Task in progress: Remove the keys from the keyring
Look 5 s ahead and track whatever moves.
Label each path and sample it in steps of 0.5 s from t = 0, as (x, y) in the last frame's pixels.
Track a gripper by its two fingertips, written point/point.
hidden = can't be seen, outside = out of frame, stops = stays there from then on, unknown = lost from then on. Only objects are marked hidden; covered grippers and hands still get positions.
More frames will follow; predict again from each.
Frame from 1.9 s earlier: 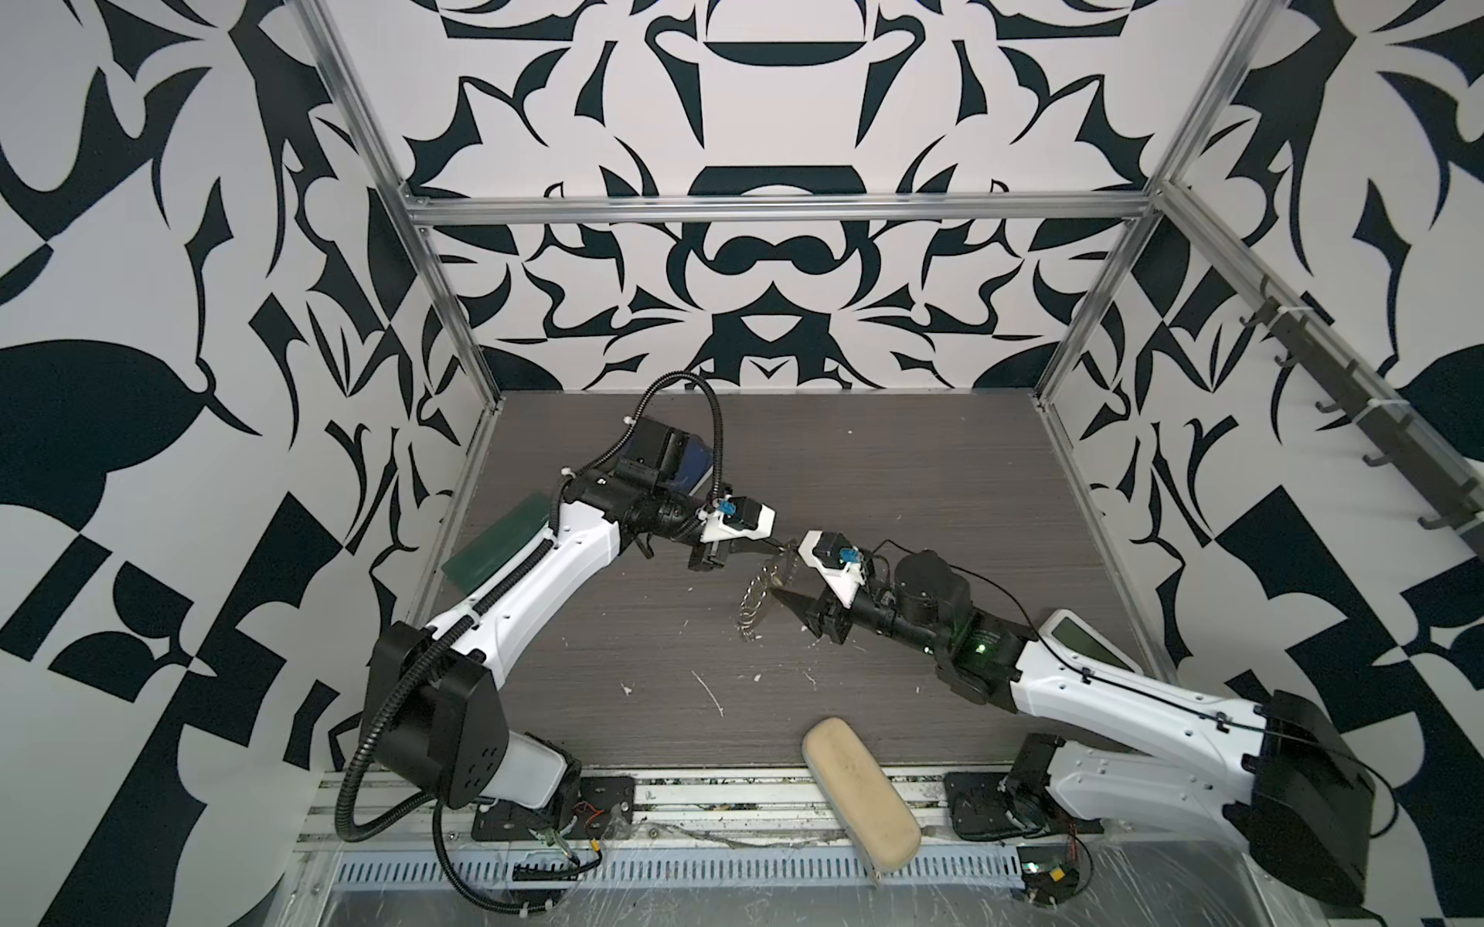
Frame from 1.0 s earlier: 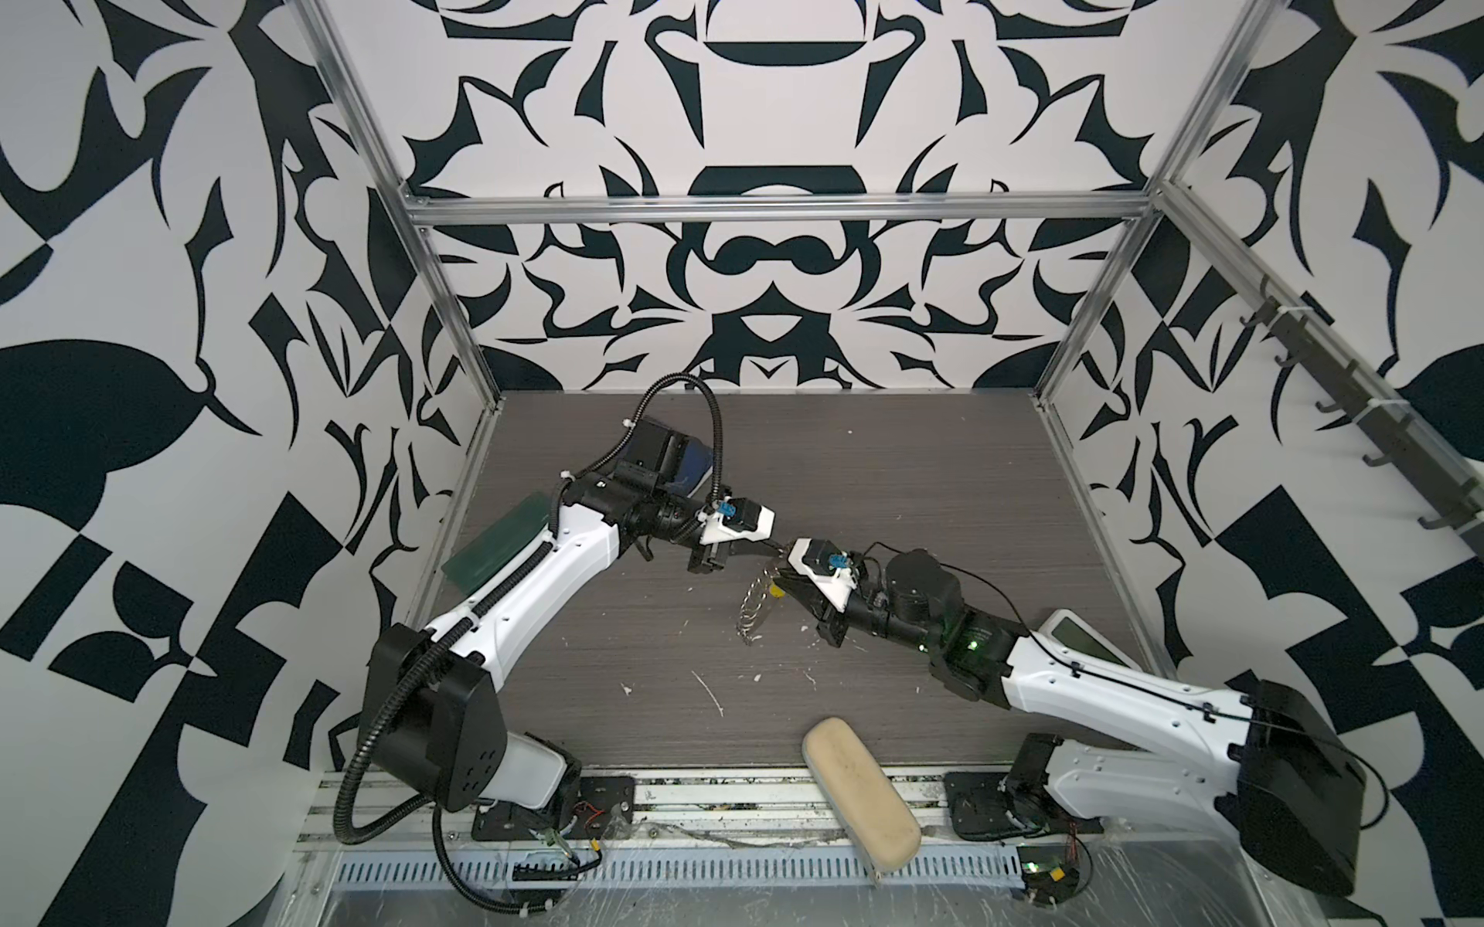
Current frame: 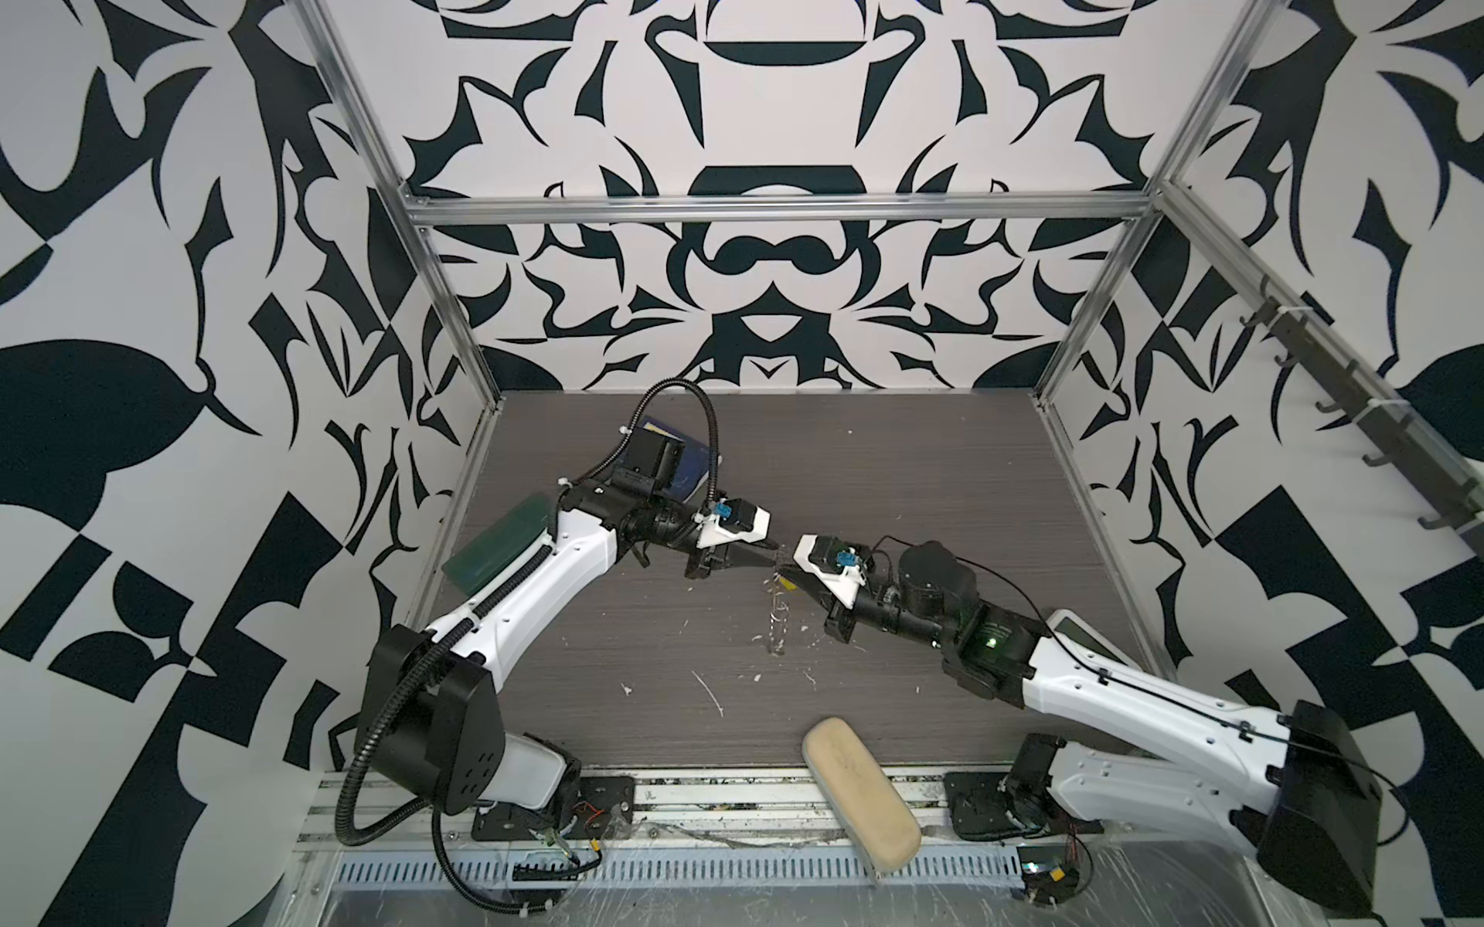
large metal keyring: (774, 607) (772, 603) (779, 601) (785, 599) (788, 595) (791, 591) (792, 586) (791, 582) (793, 575) (795, 554) (783, 546)
key with yellow tag: (784, 582) (791, 579) (786, 575) (784, 572) hidden hidden hidden hidden (798, 535) stops
robot's left gripper: (777, 548)/(774, 563) (770, 552)/(768, 567) (775, 573)/(774, 581) (775, 559)/(774, 571) (782, 552)/(783, 564) (784, 536)/(788, 553) (790, 538)/(791, 544) (788, 538)/(788, 539) (790, 536)/(790, 537) (786, 514)/(786, 514) (785, 518)/(785, 518)
robot's right gripper: (781, 571)/(781, 570) (782, 573)/(782, 573) (778, 564)/(778, 563) (778, 560)/(778, 560) (779, 555)/(779, 555) (784, 548)/(784, 548) (788, 541)/(789, 541) (803, 536)/(803, 536) (809, 539)/(809, 539) (811, 546)/(815, 539) (818, 546)/(824, 535)

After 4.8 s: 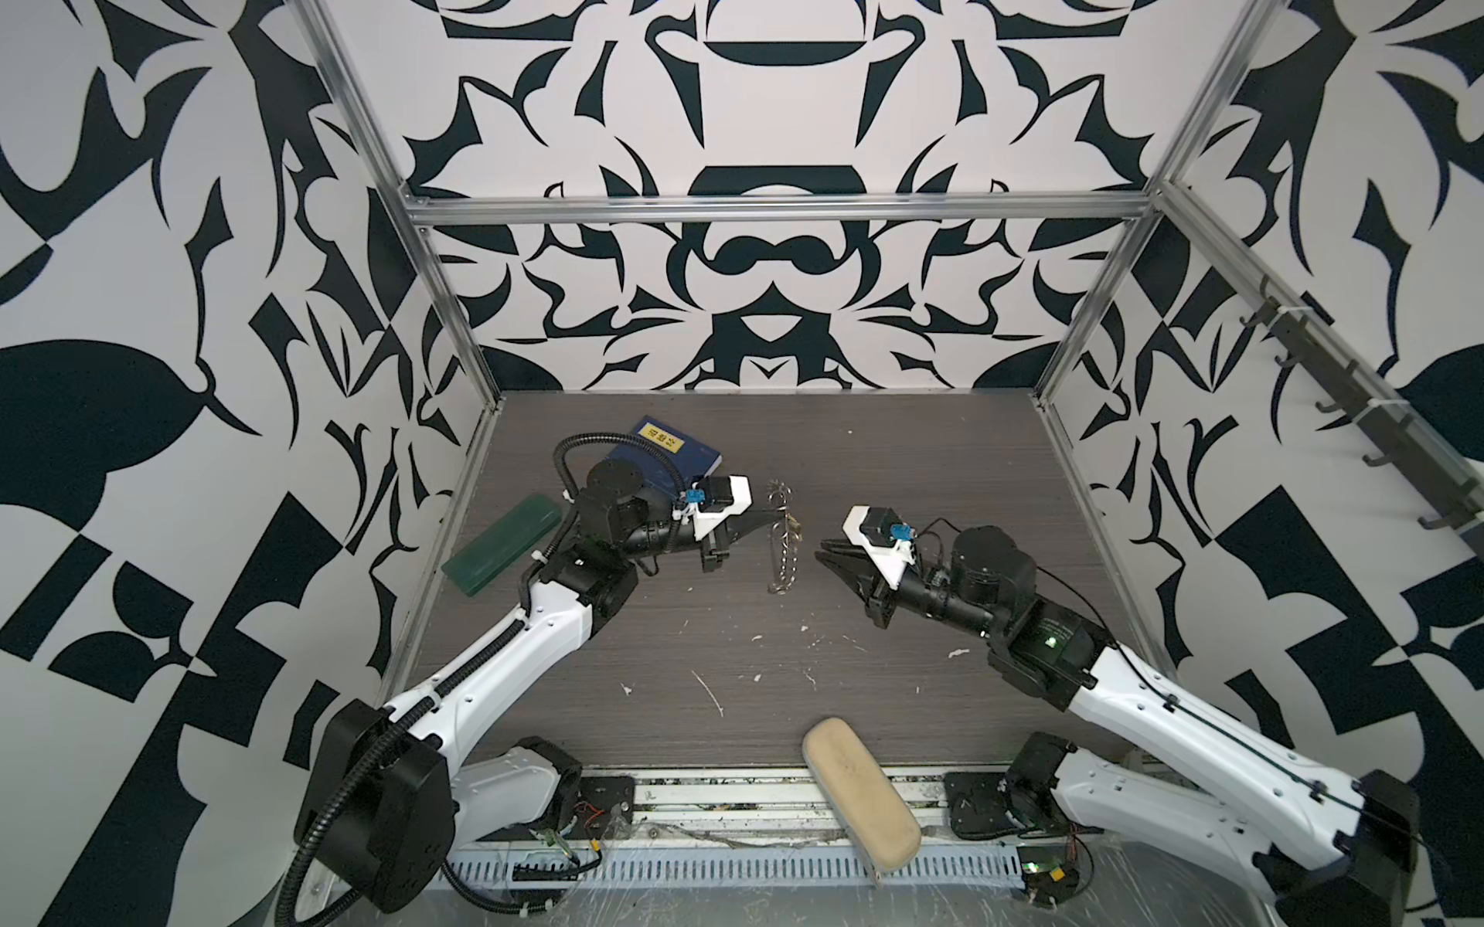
large metal keyring: (784, 540) (782, 558) (781, 572) (779, 570) (779, 566) (780, 562) (784, 561) (786, 543) (791, 521) (791, 513) (789, 509)
robot's left gripper: (784, 513)/(784, 513) (782, 529)/(782, 529) (778, 537)/(778, 537) (779, 533)/(779, 534) (778, 531)/(778, 531) (778, 528)/(778, 529) (778, 523)/(778, 523) (778, 510)/(778, 510) (785, 476)/(786, 476) stops
robot's right gripper: (817, 554)/(822, 544) (812, 542)/(820, 525) (803, 563)/(814, 537) (784, 561)/(795, 535) (778, 542)/(784, 528) (773, 540)/(777, 529) (798, 533)/(799, 530) (804, 512)/(805, 510) (811, 480)/(812, 477) (807, 465)/(808, 462) (802, 464)/(802, 461)

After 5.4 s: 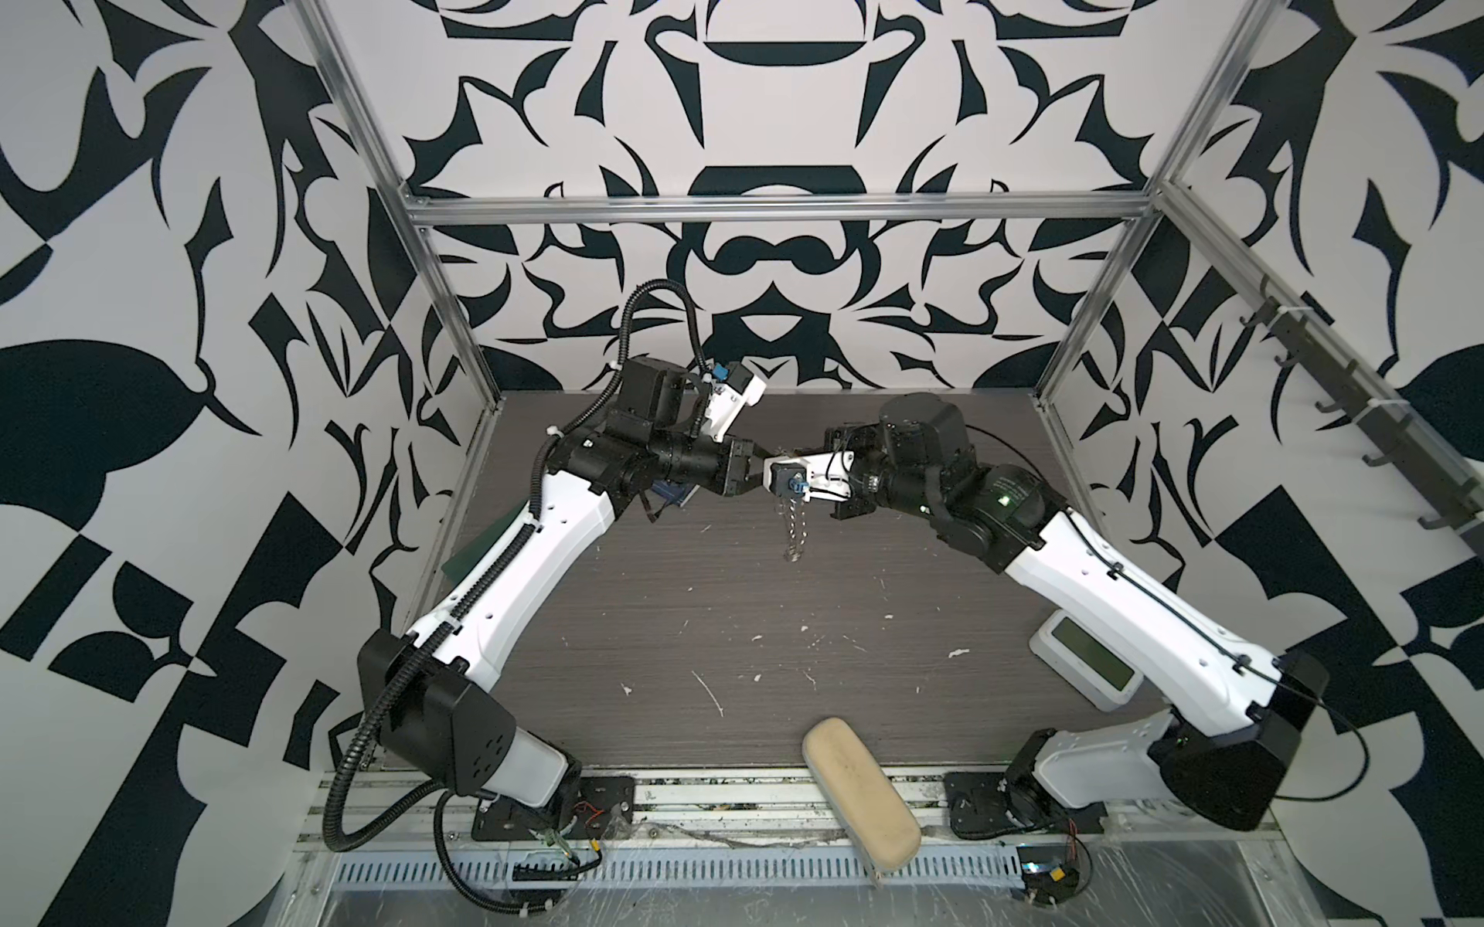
large metal keyring: (791, 508) (793, 494) (807, 447) (816, 405) (814, 393) (800, 398) (792, 427) (787, 477) (781, 510) (778, 519) (777, 526)
key with yellow tag: hidden hidden (801, 391) (807, 350) hidden (789, 328) (782, 364) (776, 410) (775, 444) (770, 459) (758, 470)
robot's left gripper: (783, 470)/(783, 470) (785, 459)/(785, 459) (806, 399)/(806, 399) (813, 348)/(813, 348) (808, 341)/(808, 341) (795, 347)/(795, 347) (791, 374)/(791, 374) (781, 443)/(781, 443) (777, 467)/(777, 467) stops
robot's right gripper: (794, 457)/(794, 454) (792, 446)/(792, 444) (803, 384)/(803, 382) (803, 333)/(802, 325) (782, 316)/(782, 295) (856, 272)/(879, 238) (874, 320)/(890, 290) (834, 436)/(839, 417) (820, 494)/(823, 476) (791, 487)/(793, 469) (778, 488)/(779, 474)

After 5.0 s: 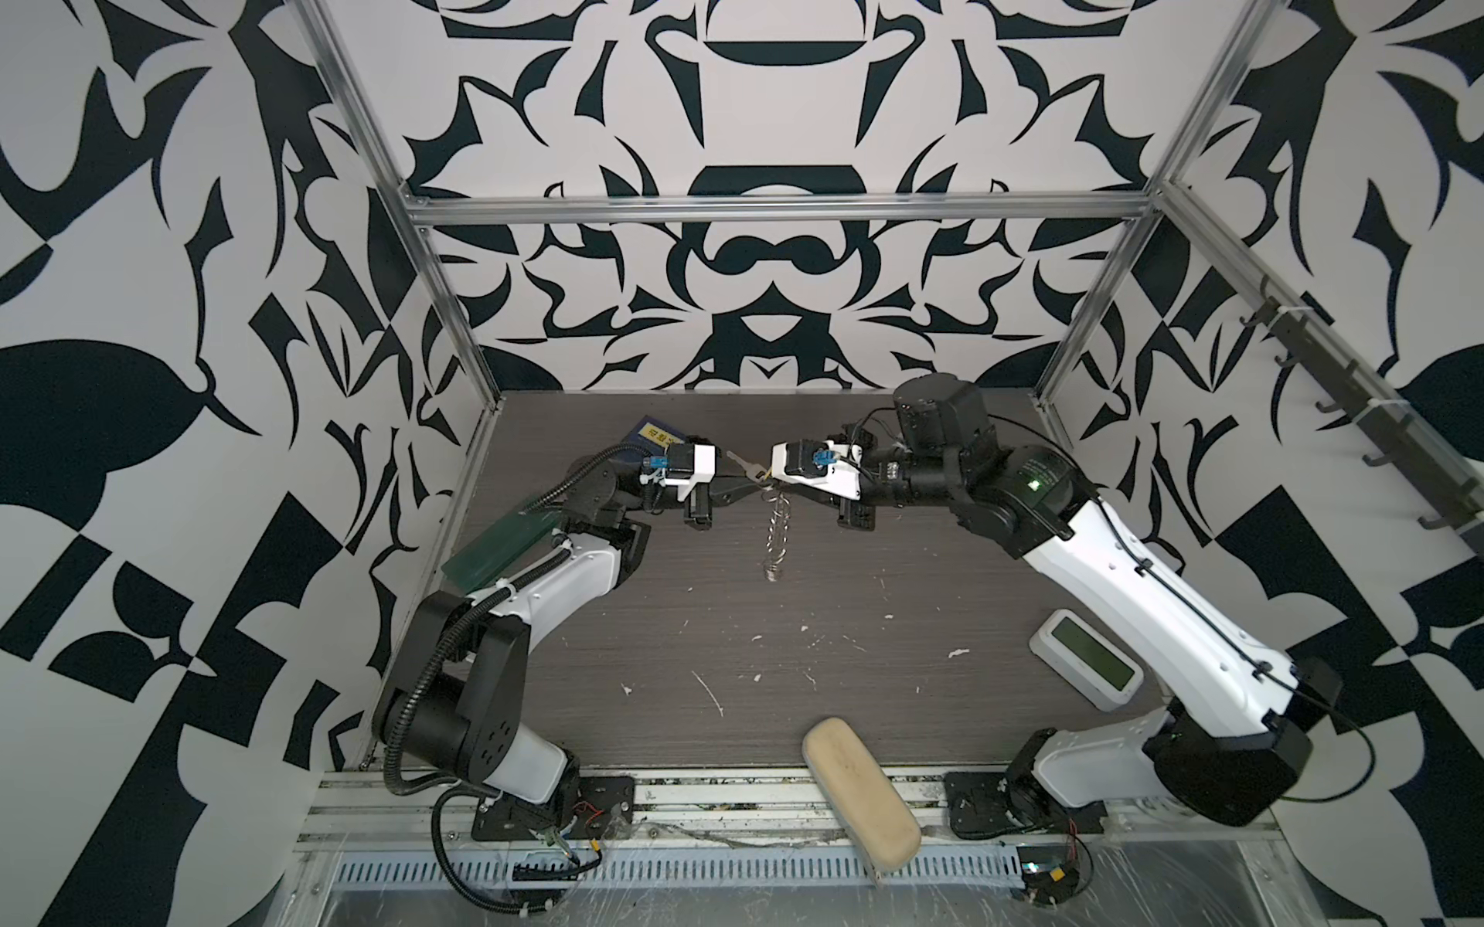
large metal keyring: (777, 526) (773, 522) (774, 523) (794, 519) (804, 543) (799, 566) (804, 577) (796, 578) (799, 578) (806, 576) (810, 572)
key with yellow tag: (758, 470) (756, 471) (757, 477) (768, 499) (777, 527) (786, 548) stops
robot's left gripper: (776, 477)/(776, 477) (775, 479)/(775, 479) (774, 478)/(774, 483) (748, 500)/(754, 528) (725, 516)/(733, 542) (769, 528)/(773, 552) (784, 530)/(788, 554) (789, 534)/(791, 544) (789, 536)/(791, 542) stops
robot's right gripper: (778, 488)/(779, 474) (776, 483)/(776, 475) (773, 480)/(773, 480) (790, 487)/(790, 486) (807, 506)/(807, 506) (810, 539)/(810, 539) stops

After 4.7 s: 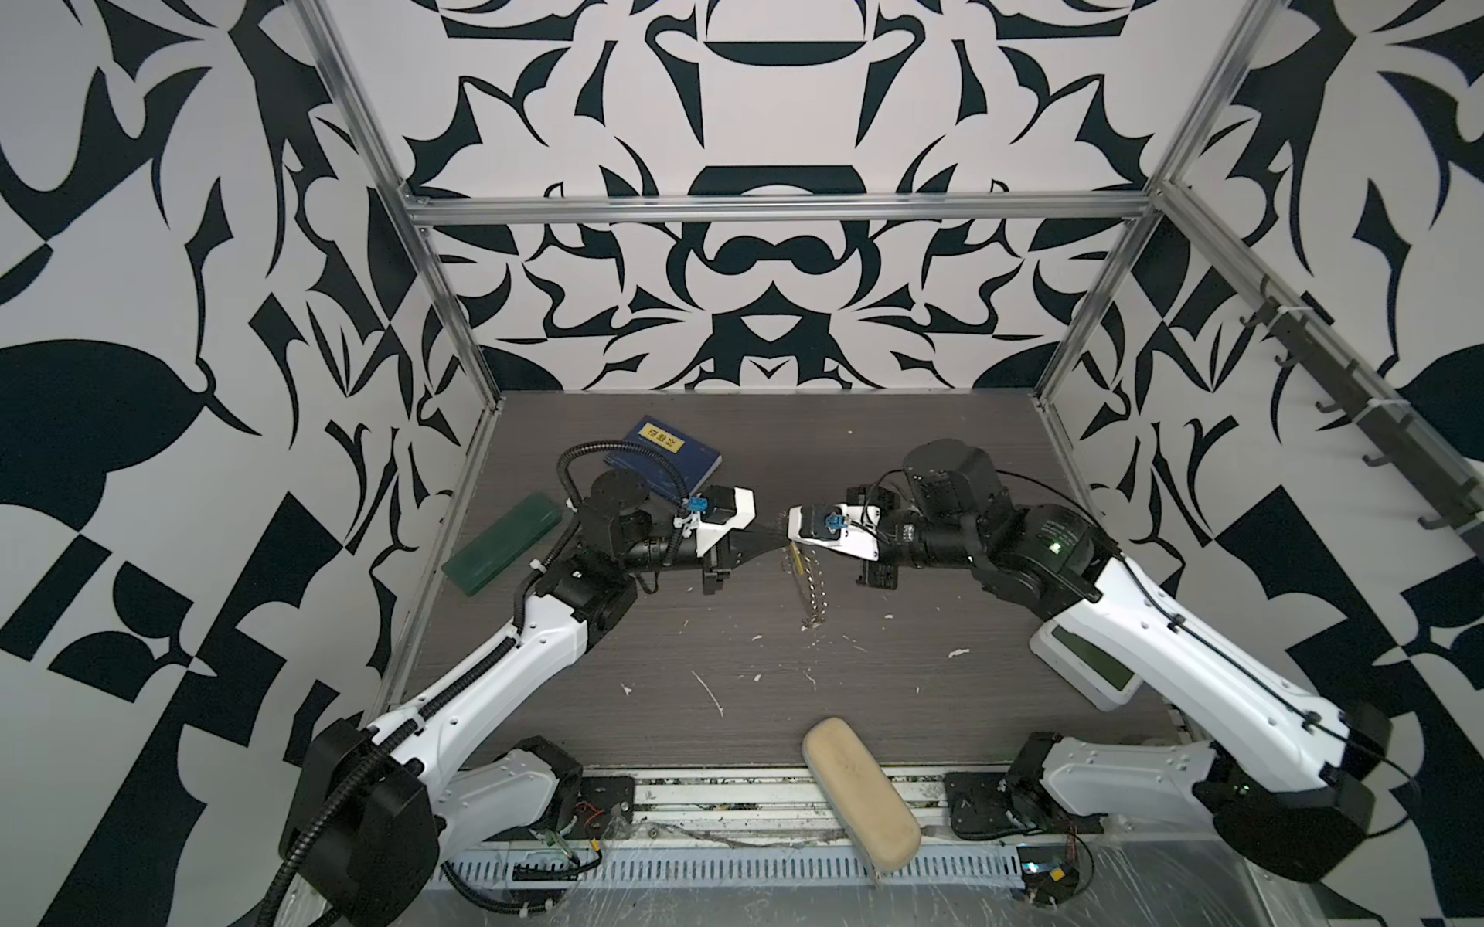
large metal keyring: (809, 575) (811, 571) (799, 565) (777, 556) (776, 554) (780, 556) (778, 553) (787, 552) (800, 547) (793, 531) (788, 532)
key with yellow tag: (795, 556) (788, 547) (784, 537) (776, 530) (774, 527) (774, 528) (769, 525) (776, 520) (784, 514) (786, 501) (781, 501)
robot's left gripper: (791, 540)/(791, 540) (785, 526)/(785, 526) (784, 516)/(784, 516) (785, 513)/(785, 513) (785, 505)/(785, 505) (785, 506)/(785, 506) (784, 506)/(784, 506) (778, 505)/(778, 506) (784, 502)/(784, 502) (784, 480)/(784, 481) (781, 481)/(781, 482)
robot's right gripper: (803, 539)/(803, 538) (807, 535)/(807, 535) (799, 528)/(799, 528) (795, 529)/(797, 524) (791, 539)/(797, 520) (805, 524)/(812, 503) (790, 516)/(794, 503) (799, 511)/(799, 510) (808, 504)/(809, 504) (808, 482)/(808, 481) (807, 489)/(807, 489)

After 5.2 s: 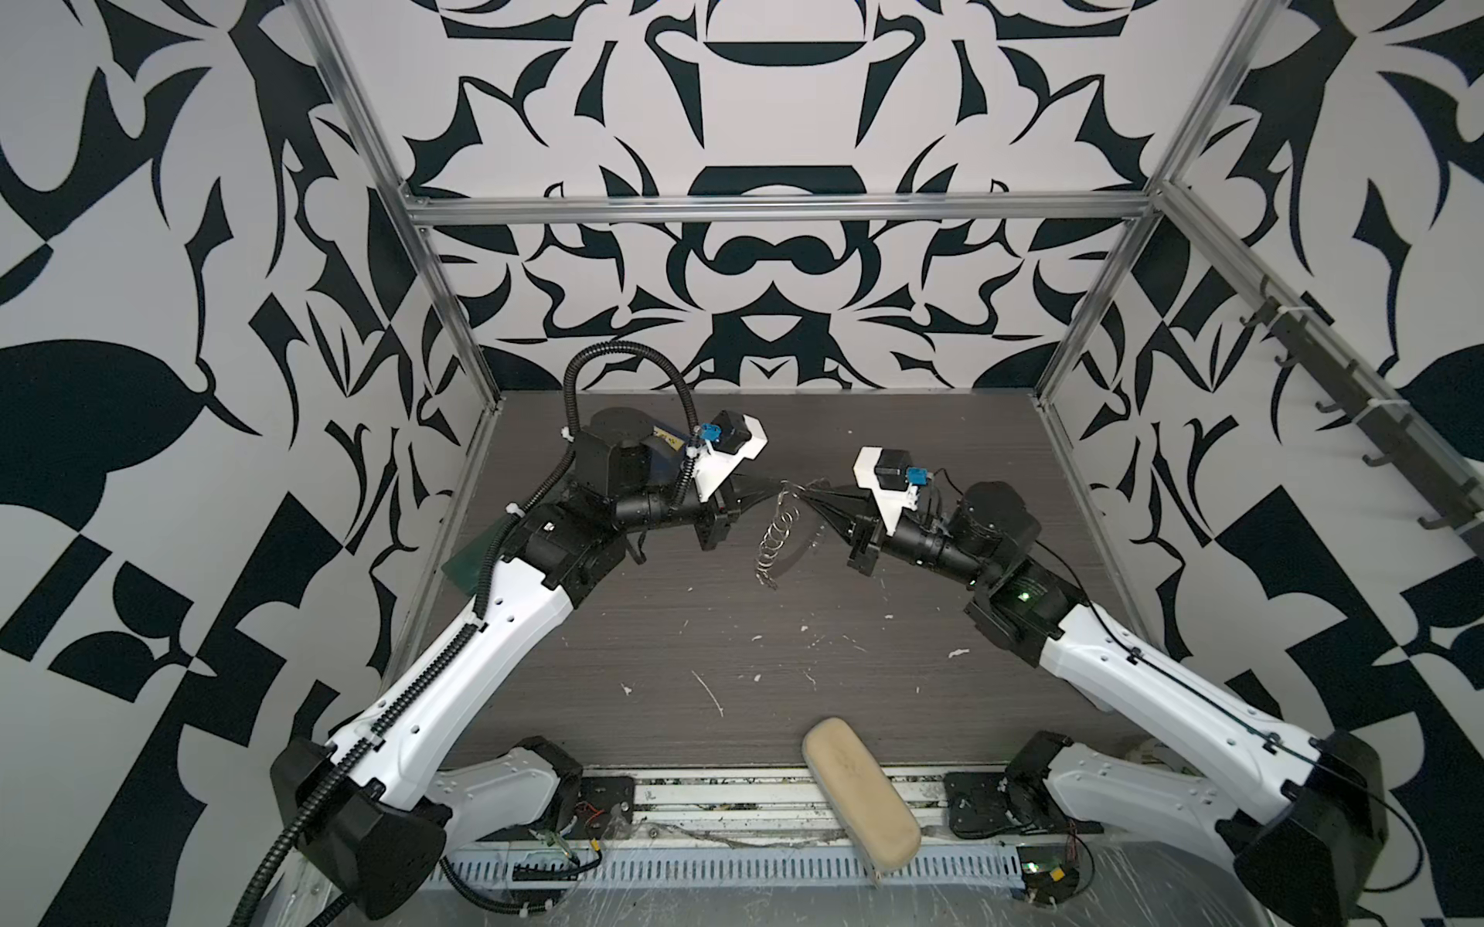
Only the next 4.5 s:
large metal keyring: (786, 533) (765, 521) (772, 535) (772, 533) (774, 525) (776, 510) (787, 496) (826, 510) (880, 537) (896, 555)
key with yellow tag: (779, 501) (761, 498) (758, 501) (758, 505) (766, 497) (764, 491) (754, 488) (744, 494) hidden (670, 586)
robot's left gripper: (780, 484)/(780, 484) (772, 482)/(772, 482) (771, 484)/(771, 484) (770, 484)/(770, 484) (766, 480)/(767, 480) (773, 470)/(773, 470) (770, 470)/(770, 470) (741, 480)/(741, 480) (698, 530)/(698, 530) (682, 562)/(683, 562)
robot's right gripper: (804, 492)/(804, 491) (797, 500)/(804, 484) (784, 489)/(790, 472) (778, 492)/(778, 492) (791, 483)/(792, 482) (795, 467)/(795, 467) (803, 451)/(803, 451) (836, 469)/(837, 469) (887, 499)/(888, 499) (913, 513)/(914, 513)

